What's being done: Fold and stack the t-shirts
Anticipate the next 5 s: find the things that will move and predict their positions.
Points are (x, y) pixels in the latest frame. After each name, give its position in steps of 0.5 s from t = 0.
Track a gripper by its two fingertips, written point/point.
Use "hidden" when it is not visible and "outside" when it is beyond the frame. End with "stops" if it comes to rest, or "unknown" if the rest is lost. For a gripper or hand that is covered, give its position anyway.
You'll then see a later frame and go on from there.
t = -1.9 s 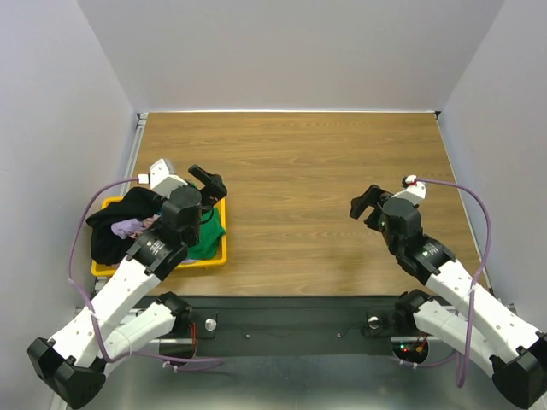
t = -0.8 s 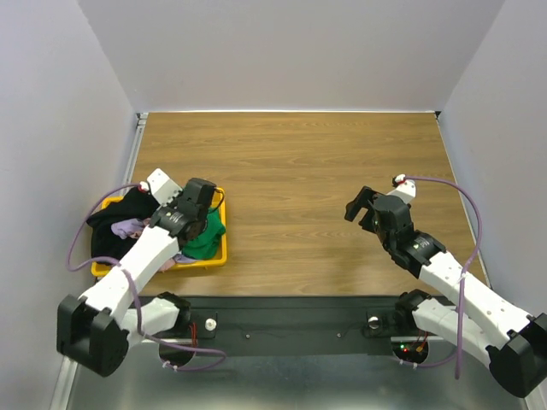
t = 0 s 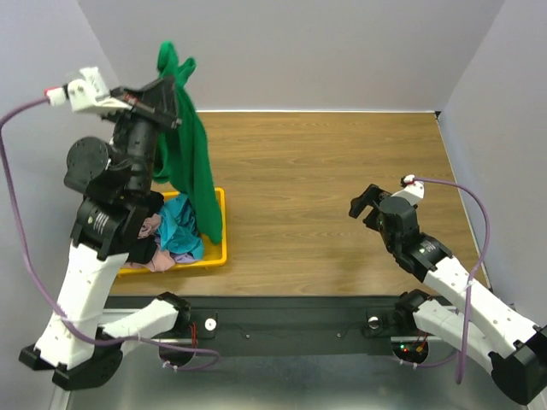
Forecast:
green t-shirt: (188, 148) (281, 140) (347, 161) (318, 215) stops
robot's left gripper: (167, 79)/(167, 79) (313, 51)/(314, 51) (291, 56)/(291, 56) (224, 167)/(253, 159) (235, 149)/(263, 143) (277, 122)/(301, 130) (288, 149)/(305, 159) (289, 156)/(289, 156) (281, 147)/(281, 147) (269, 147)/(269, 147) (261, 141)/(261, 141)
robot's right gripper: (353, 199)/(379, 211) (379, 182)/(404, 198) (390, 186)/(416, 204) (357, 217)/(385, 228) (351, 242)/(375, 253) (349, 216)/(370, 228) (350, 214)/(373, 227) (349, 213)/(372, 225) (350, 214)/(368, 224) (354, 214)/(365, 220) (360, 215)/(360, 215)

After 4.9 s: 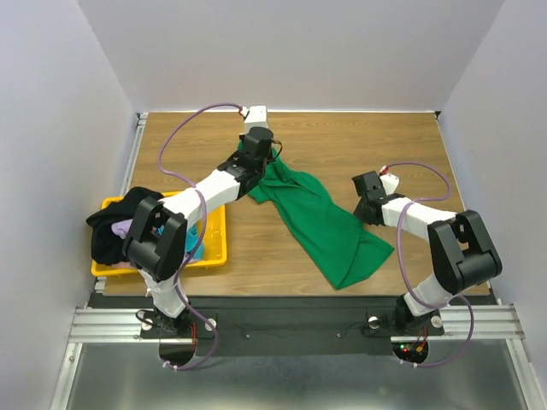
green t-shirt: (318, 215) (319, 214) (320, 204) (322, 179) (329, 200) (313, 217) (310, 215) (309, 215) (322, 208) (330, 199) (335, 195)
robot's left gripper: (263, 145)/(263, 145) (254, 136)/(254, 136) (241, 132)/(241, 132) (193, 87)/(193, 87) (201, 62)/(201, 62) (270, 104)/(293, 101) (250, 98)/(279, 93) (253, 132)/(280, 130) (272, 137)/(296, 137) (281, 132)/(302, 128) (276, 127)/(298, 123)
robot's right gripper: (360, 216)/(360, 217) (362, 191)/(362, 191) (376, 171)/(376, 171) (474, 111)/(474, 111) (477, 64)/(477, 64) (406, 135)/(417, 139) (380, 144)/(404, 157) (362, 178)/(384, 189) (370, 160)/(391, 172) (379, 149)/(400, 161) (379, 156)/(401, 168)

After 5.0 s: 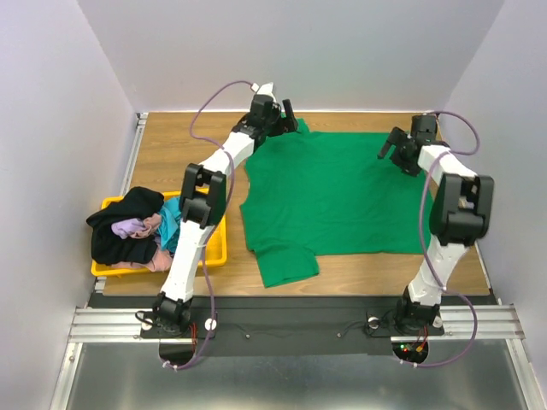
green t-shirt: (335, 195) (335, 195) (335, 195) (335, 195) (335, 195) (335, 195) (335, 195) (335, 193) (336, 191) (338, 186) (338, 178)
robot's left gripper: (276, 126)/(299, 122) (267, 195)/(293, 192) (259, 278)/(283, 275) (274, 278)/(277, 278) (270, 275)/(270, 275) (270, 272)/(270, 272) (268, 269)/(268, 269) (269, 260)/(269, 260) (272, 243)/(272, 243) (277, 208)/(277, 208) (276, 179)/(276, 179)
robot's right gripper: (380, 157)/(402, 170) (393, 188)/(414, 208) (402, 204)/(420, 226) (402, 210)/(421, 233) (417, 225)/(431, 252) (421, 239)/(431, 267) (424, 244)/(430, 265) (427, 249)/(428, 252) (423, 241)/(423, 241) (420, 218)/(420, 218) (420, 201)/(420, 201)

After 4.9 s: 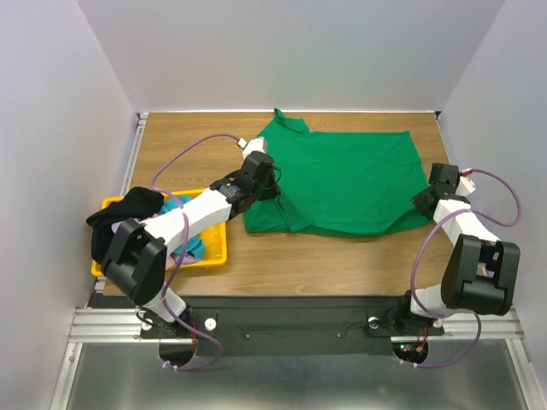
robot's left gripper: (277, 186)/(277, 186) (275, 160)/(275, 160) (268, 157)/(268, 157) (269, 158)/(269, 158) (264, 157)/(276, 153) (263, 169)/(287, 162) (286, 186)/(304, 182) (290, 185)/(302, 183) (295, 187)/(296, 187) (299, 177)/(299, 177) (311, 155)/(312, 155)
robot's right gripper: (420, 206)/(420, 206) (418, 196)/(418, 196) (416, 189)/(416, 189) (417, 185)/(417, 185) (409, 172)/(424, 186) (397, 170)/(416, 187) (388, 184)/(407, 202) stops

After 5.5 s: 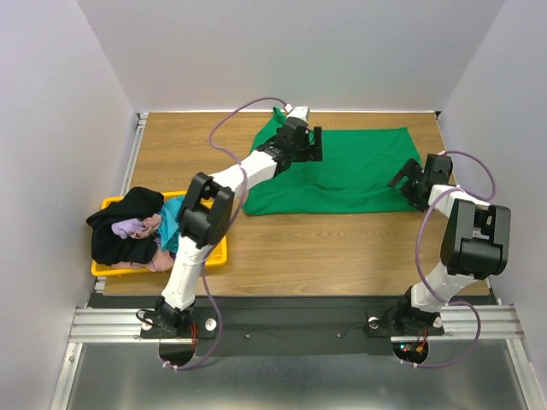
green t-shirt: (338, 169) (337, 177) (336, 187) (334, 200) (333, 207) stops
robot's left gripper: (297, 151)/(322, 151) (278, 167)/(303, 166) (267, 205)/(290, 200) (259, 234)/(284, 227) (257, 157)/(283, 148) (263, 148)/(286, 141) (266, 138)/(282, 133) (276, 140)/(277, 140) (278, 142)/(278, 142) (277, 140)/(277, 140) (275, 149)/(275, 149)
robot's right gripper: (388, 184)/(408, 200) (376, 175)/(397, 189) (377, 197)/(396, 214) (379, 218)/(397, 238) (393, 176)/(413, 195) (391, 171)/(412, 187) (392, 172)/(413, 187) (396, 158)/(418, 174) (394, 152)/(414, 164) (401, 156)/(411, 161) (406, 162)/(406, 162)

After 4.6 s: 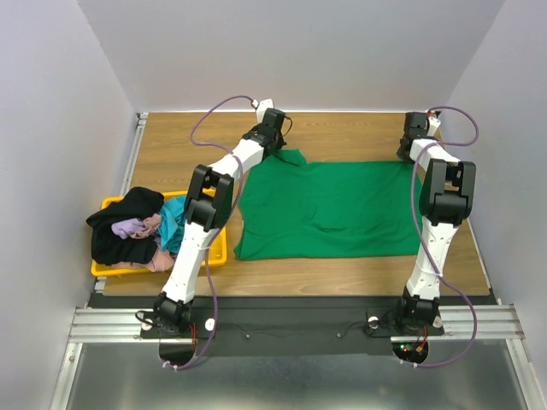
green t-shirt: (333, 208) (333, 208) (334, 211) (335, 216) (336, 220) (337, 222) (338, 223) (338, 224) (339, 222) (341, 211) (330, 209)
robot's left gripper: (277, 141)/(277, 141) (276, 150)/(276, 150) (273, 170)/(273, 170) (272, 193)/(272, 193) (273, 199)/(273, 199) (268, 215)/(268, 215) (260, 237)/(284, 231) (263, 208)/(289, 203) (275, 226)/(300, 221) (284, 169)/(306, 160) (298, 145)/(318, 138)
robot's right gripper: (406, 158)/(408, 159) (405, 166)/(405, 166) (412, 175)/(412, 175) (416, 184)/(416, 184) (421, 181)/(421, 181) (422, 182)/(422, 182) (410, 187)/(435, 200) (394, 178)/(419, 192) (380, 193)/(404, 206) (369, 209)/(391, 224) (327, 242)/(347, 253)

